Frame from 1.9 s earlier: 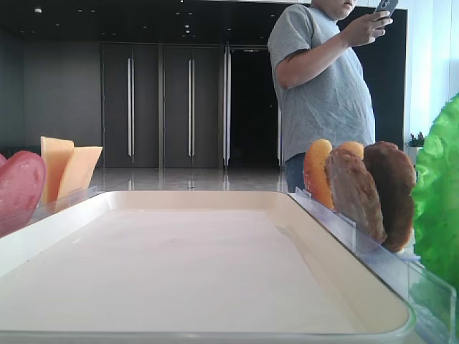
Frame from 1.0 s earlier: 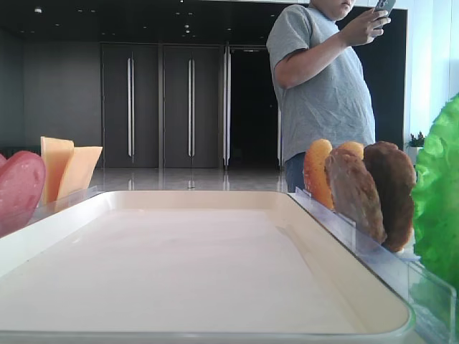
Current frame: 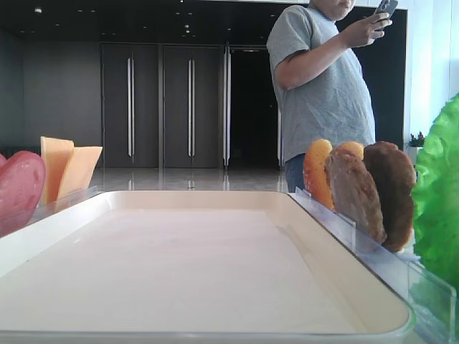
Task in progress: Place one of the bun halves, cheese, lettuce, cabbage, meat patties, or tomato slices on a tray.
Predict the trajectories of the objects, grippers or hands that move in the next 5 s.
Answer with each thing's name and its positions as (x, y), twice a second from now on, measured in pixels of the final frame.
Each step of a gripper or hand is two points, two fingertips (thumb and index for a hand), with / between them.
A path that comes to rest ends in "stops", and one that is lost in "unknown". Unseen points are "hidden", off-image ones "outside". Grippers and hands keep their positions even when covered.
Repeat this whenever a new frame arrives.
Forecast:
gray smartphone: (384, 11) (387, 12) (389, 13) (385, 9) (376, 6) (336, 2) hidden hidden hidden (286, 1) (305, 4)
human hand on the left: (374, 16)/(388, 15) (376, 16)/(391, 17) (379, 16)/(394, 19) (375, 15)/(389, 16) (366, 12)/(381, 12) (326, 4)/(343, 7) (293, 1)/(309, 1) (280, 0)/(297, 0) (275, 2)/(291, 0) (277, 7)/(293, 3) (294, 9)/(311, 9)

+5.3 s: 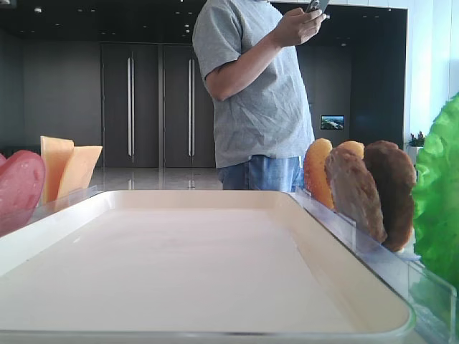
gray smartphone: (316, 6) (308, 5) (300, 4) (307, 14) (393, 75) hidden hidden hidden hidden hidden hidden
human hand on the left: (303, 10)/(321, 12) (296, 9)/(314, 10) (289, 8)/(306, 9) (297, 16)/(314, 18) (389, 69)/(400, 78) outside outside outside outside outside outside

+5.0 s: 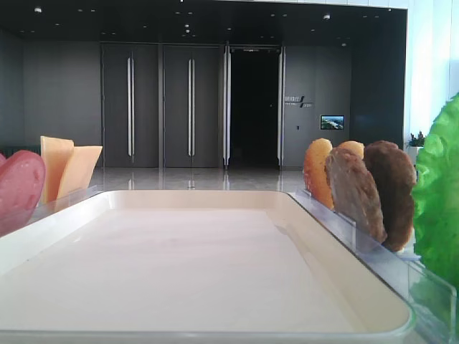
toasted bun half: hidden (35, 82) (108, 57) (173, 66) (206, 104) (207, 163) (210, 196) (213, 214) (206, 220) (198, 225) (201, 224)
black robot gripper: outside outside (70, 30)/(105, 13) (131, 42)/(165, 23) (162, 80)/(195, 63) (166, 137)/(197, 121) (169, 169)/(201, 153) (173, 186)/(205, 171) (168, 192)/(199, 177) (160, 197)/(191, 183) (163, 195)/(194, 181)

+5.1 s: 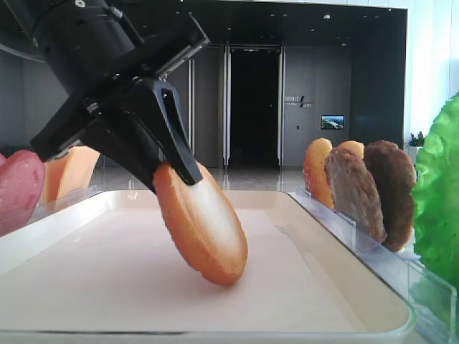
toasted bun half: (202, 224) (203, 220) (198, 221) (187, 226) (167, 261) (164, 267) stops
black robot gripper: (164, 195)/(194, 181) (166, 194)/(196, 180) (159, 201)/(193, 182) (136, 218)/(185, 189) (82, 239)/(161, 204) (68, 190)/(148, 158) (44, 129)/(113, 104) (0, 89)/(46, 71) (0, 88)/(8, 70) outside outside
human hand on the left: outside outside outside outside outside outside (426, 54)/(435, 50) (413, 48)/(423, 46) (409, 45)/(421, 42) stops
human hand on the right: outside outside outside outside outside outside (420, 54)/(428, 59) (406, 48)/(415, 51) (400, 47)/(410, 48) stops

